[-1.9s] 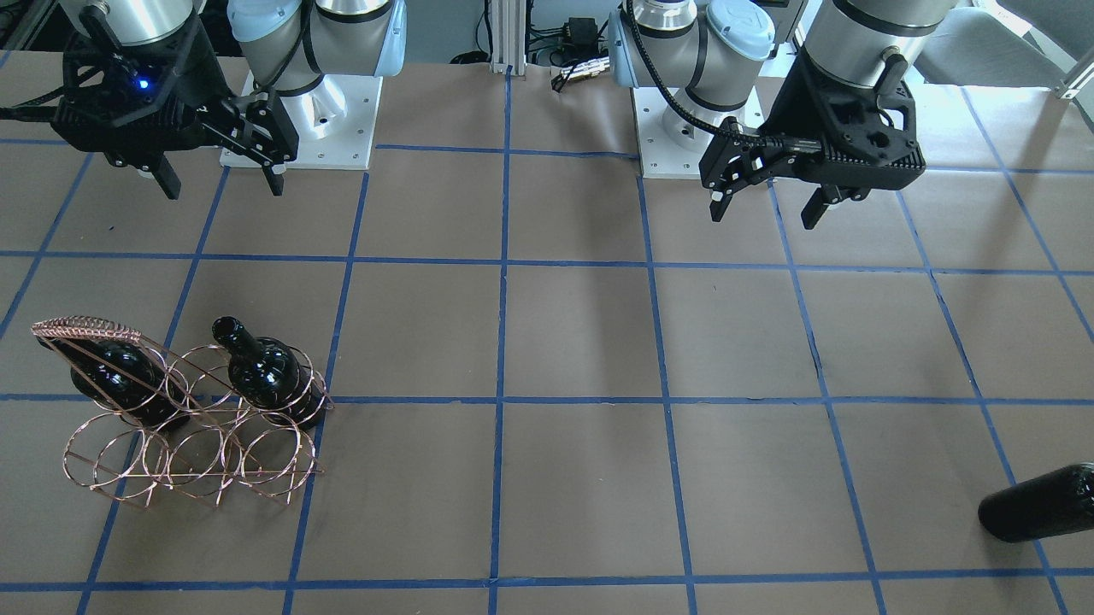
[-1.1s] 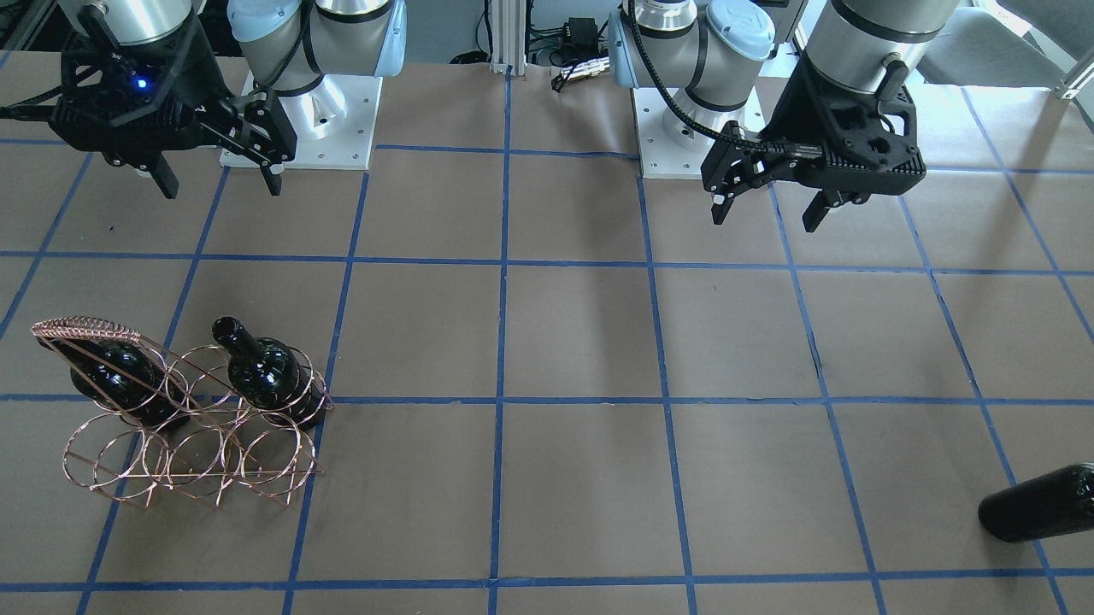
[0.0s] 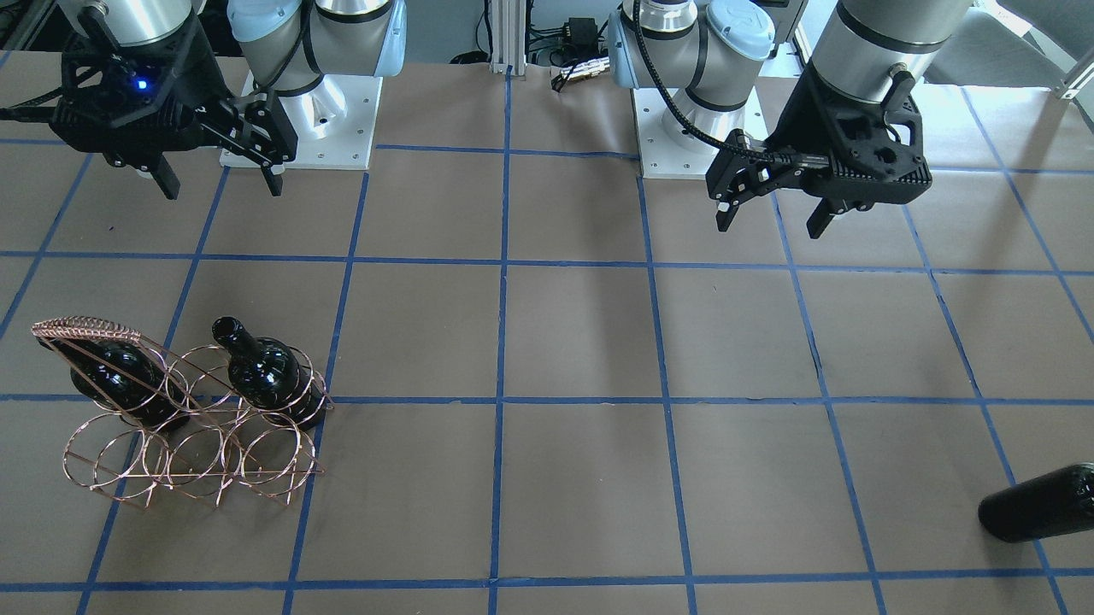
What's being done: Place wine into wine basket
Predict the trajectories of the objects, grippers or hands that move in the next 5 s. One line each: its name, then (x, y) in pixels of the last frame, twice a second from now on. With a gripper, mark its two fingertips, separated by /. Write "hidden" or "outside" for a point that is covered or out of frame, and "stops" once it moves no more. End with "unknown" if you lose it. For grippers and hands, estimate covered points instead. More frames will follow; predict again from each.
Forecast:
robot's left gripper: (807, 234)/(725, 228) (824, 242)/(742, 238) (899, 262)/(818, 260) (1026, 296)/(944, 298) outside/(1079, 360) outside outside outside outside outside outside

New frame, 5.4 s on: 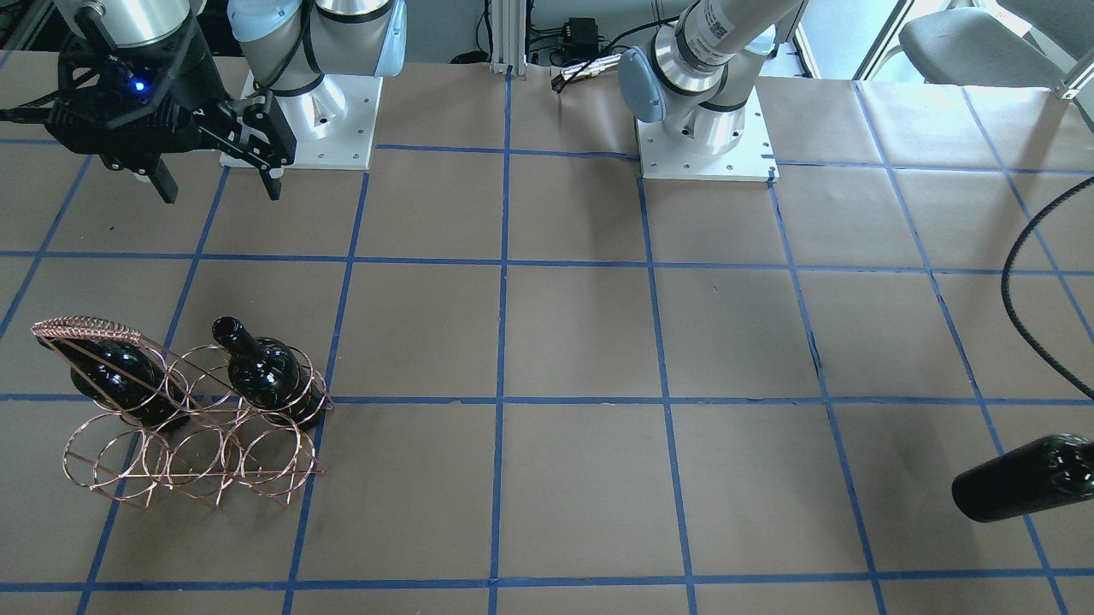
dark wine bottle: (1034, 477) (940, 447) (852, 412) (765, 376) (678, 339) (655, 330) stops
robot's left gripper: outside (961, 404)/(935, 408) (785, 336)/(759, 340) (714, 314)/(689, 319) (694, 305)/(670, 310) (684, 304)/(661, 308) (702, 301)/(657, 310) (768, 281)/(692, 298) (884, 291)/(805, 309) (947, 288)/(877, 313) (965, 275)/(901, 303)
robot's right gripper: (277, 196)/(182, 199) (278, 196)/(182, 199) (279, 197)/(183, 200) (280, 198)/(184, 201) (274, 201)/(178, 202) (279, 199)/(184, 201) (279, 197)/(183, 199) (278, 194)/(182, 195) (291, 189)/(196, 190) (387, 205)/(296, 200) (548, 238)/(468, 227)

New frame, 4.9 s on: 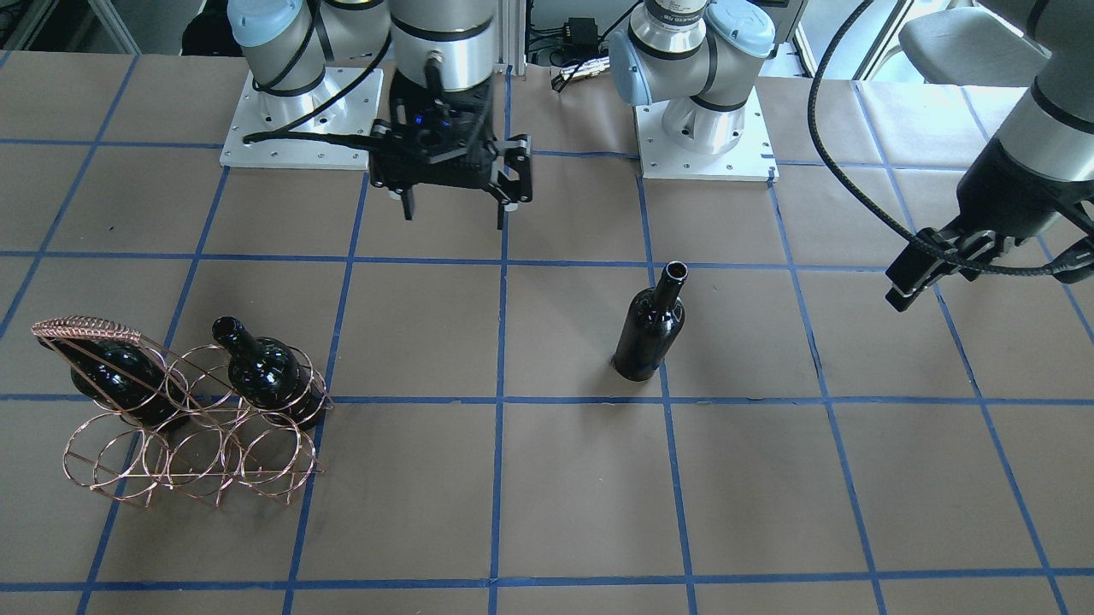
dark wine bottle: (650, 328) (650, 328) (650, 328) (650, 328) (650, 328) (650, 328) (650, 328) (650, 328) (652, 319) (630, 305) (532, 278)
robot's left gripper: (960, 276)/(895, 304) (982, 274)/(920, 303) (991, 273)/(930, 303) (987, 274)/(927, 304) (986, 275)/(926, 305) (984, 277)/(925, 306) (984, 278)/(924, 308) (983, 280)/(923, 310) (982, 281)/(923, 310) (982, 281)/(923, 310) (972, 283)/(911, 310)
robot's right gripper: (504, 226)/(421, 217) (623, 260)/(550, 243) (673, 246)/(603, 226) (708, 262)/(638, 245) (710, 275)/(641, 262) (702, 284)/(636, 274) (699, 294)/(643, 286) (688, 295)/(653, 290) (684, 291)/(658, 288) (663, 261)/(636, 257) (525, 223)/(496, 218)

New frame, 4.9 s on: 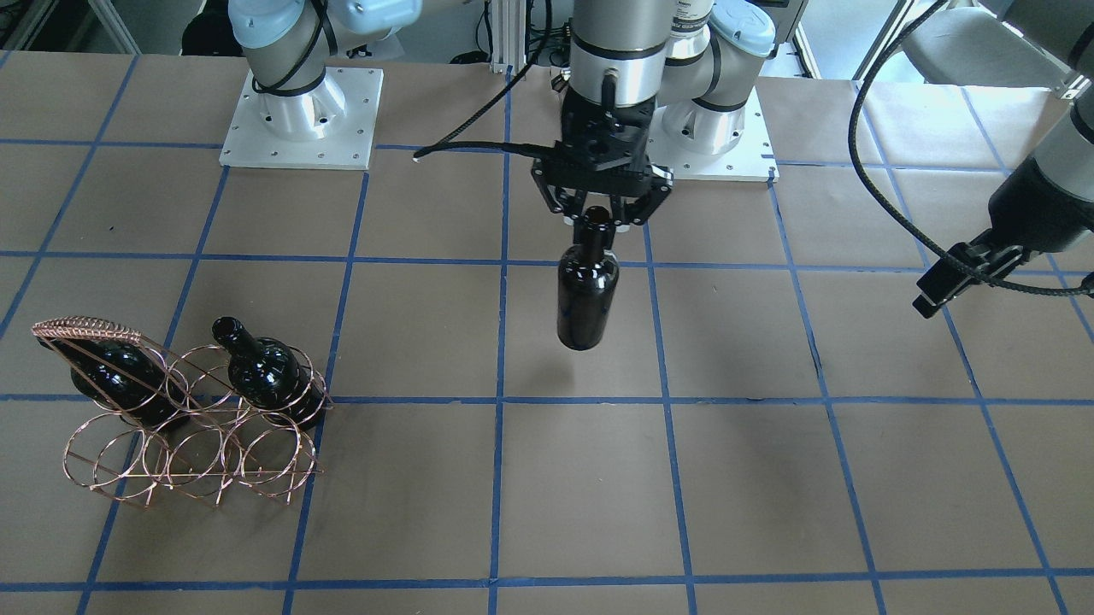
dark wine bottle: (586, 289) (393, 252) (290, 249) (207, 256) (161, 282) (163, 303) (165, 323) (168, 338) (173, 341) (178, 346) (182, 353)
robot's left gripper: (979, 282)/(919, 310) (922, 284)/(855, 305) (858, 270)/(781, 281) (833, 266)/(753, 274) stops
robot's right gripper: (575, 235)/(547, 231) (400, 197)/(369, 191) (265, 200)/(233, 192) (183, 200)/(149, 194) (128, 223)/(93, 220) (126, 254)/(90, 252) (129, 276)/(93, 276) (138, 288)/(102, 289) (141, 291)/(106, 292) (141, 293)/(106, 296) (156, 314)/(123, 317)

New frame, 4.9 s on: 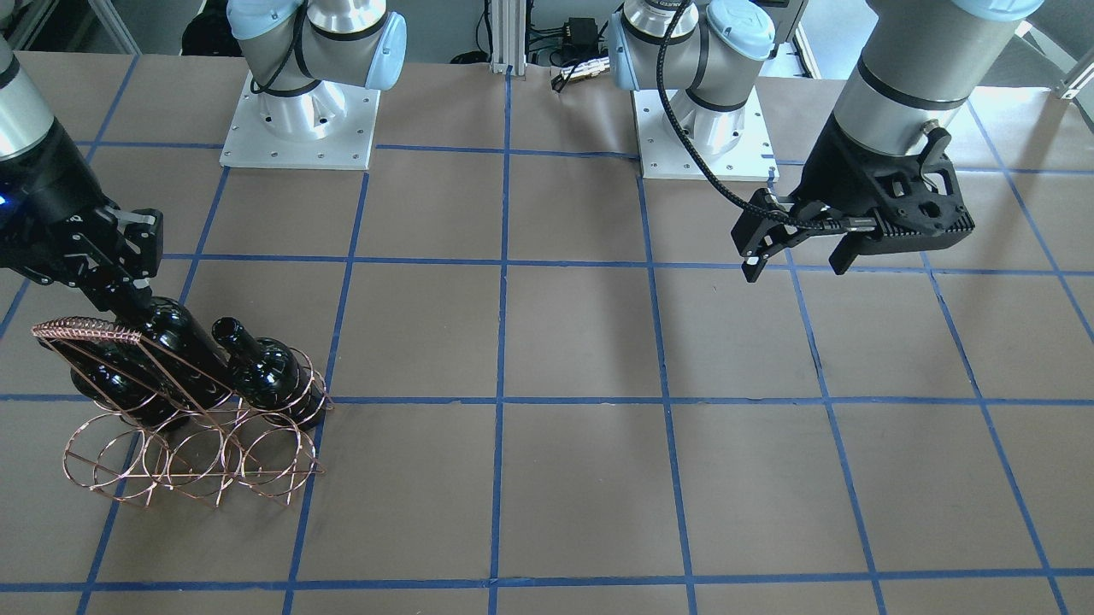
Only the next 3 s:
robot's right gripper: (154, 309)/(120, 312) (155, 323)/(123, 325) (163, 331)/(132, 333) (172, 333)/(141, 334) (175, 318)/(102, 313) (248, 222)/(157, 212) (311, 163)/(218, 158)

